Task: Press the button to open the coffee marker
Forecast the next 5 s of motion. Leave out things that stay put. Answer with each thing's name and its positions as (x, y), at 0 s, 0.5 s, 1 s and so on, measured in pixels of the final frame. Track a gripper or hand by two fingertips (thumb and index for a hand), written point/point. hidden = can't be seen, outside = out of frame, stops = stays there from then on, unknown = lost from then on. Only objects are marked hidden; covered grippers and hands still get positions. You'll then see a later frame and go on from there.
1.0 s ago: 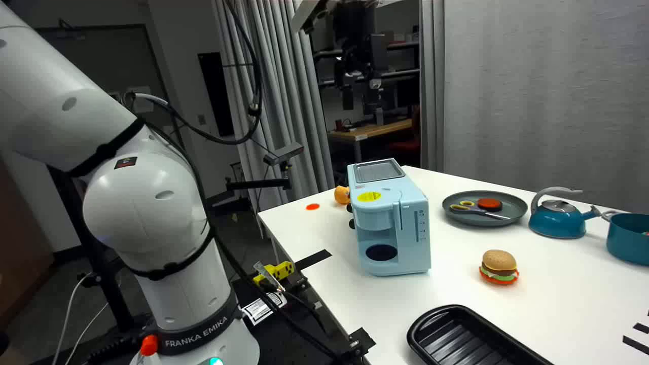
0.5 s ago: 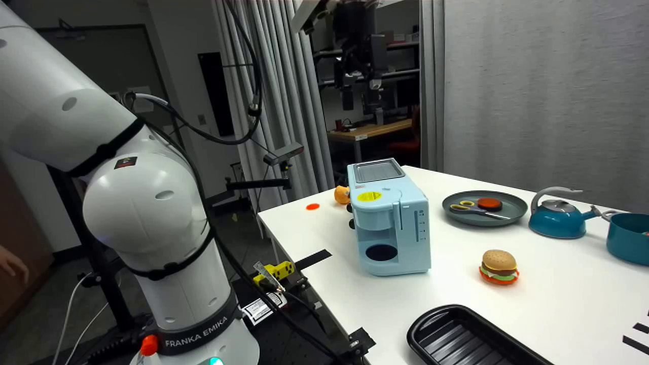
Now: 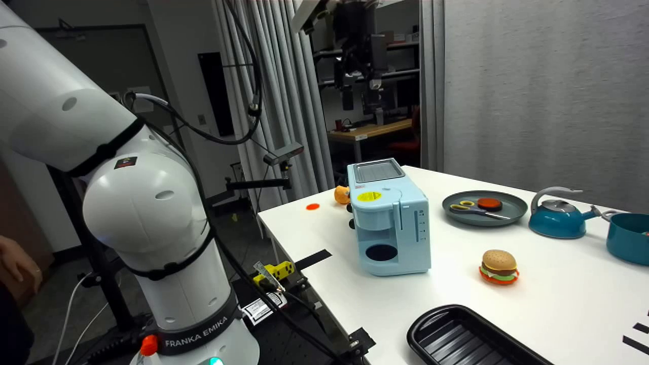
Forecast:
white VR controller: hidden hidden hidden (30, 142) (42, 153) (19, 164) (10, 170) (25, 179) (36, 190) (35, 200) (31, 208)
human hand on the left: (21, 281)/(38, 289) (41, 279)/(56, 289) (35, 281)/(48, 292) (25, 226)/(37, 237) (12, 159)/(23, 169) outside outside outside outside (3, 137)/(8, 144) (3, 139)/(9, 146)
human hand on the right: outside outside (12, 142)/(27, 150) (38, 143)/(60, 153) (48, 150)/(72, 159) (20, 156)/(52, 160) (10, 157)/(45, 163) (32, 168)/(54, 180) (42, 181)/(64, 194) (41, 191)/(64, 202) (37, 199)/(63, 207)
gripper: (374, 103)/(351, 109) (374, 103)/(351, 109) (376, 112)/(352, 117) (381, 122)/(357, 126) (393, 129)/(368, 132) (396, 137)/(371, 138) (396, 137)/(371, 138) (388, 146)/(367, 147) (387, 158)/(381, 158) (389, 168)/(388, 168) (388, 173)/(388, 173)

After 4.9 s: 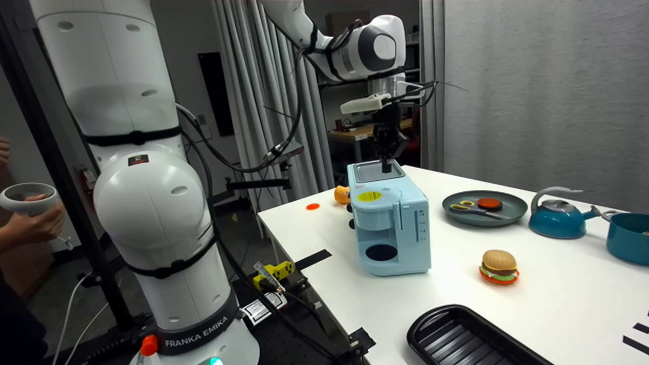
white VR controller: (31, 206) (29, 214) (35, 217) (40, 221) (41, 251) (33, 262) (12, 235) hidden hidden hidden hidden
human hand on the left: (3, 138)/(9, 145) (2, 142)/(7, 149) (3, 144)/(10, 151) (5, 147)/(14, 153) (7, 168)/(22, 174) (8, 184)/(28, 189) outside outside outside outside outside
human hand on the right: (38, 197)/(63, 206) (36, 206)/(62, 211) (42, 209)/(67, 216) (47, 213)/(71, 222) (48, 245)/(71, 249) (39, 257)/(63, 259) (15, 229)/(41, 232) outside outside outside outside
gripper: (388, 172)/(388, 172) (388, 177)/(388, 177) (386, 184)/(386, 184) (389, 186)/(389, 186) (390, 187)/(389, 187) (390, 188)/(390, 188) (389, 188)/(389, 188) (374, 186)/(374, 186) (358, 169)/(358, 169) (365, 152)/(356, 153) (369, 145)/(350, 148)

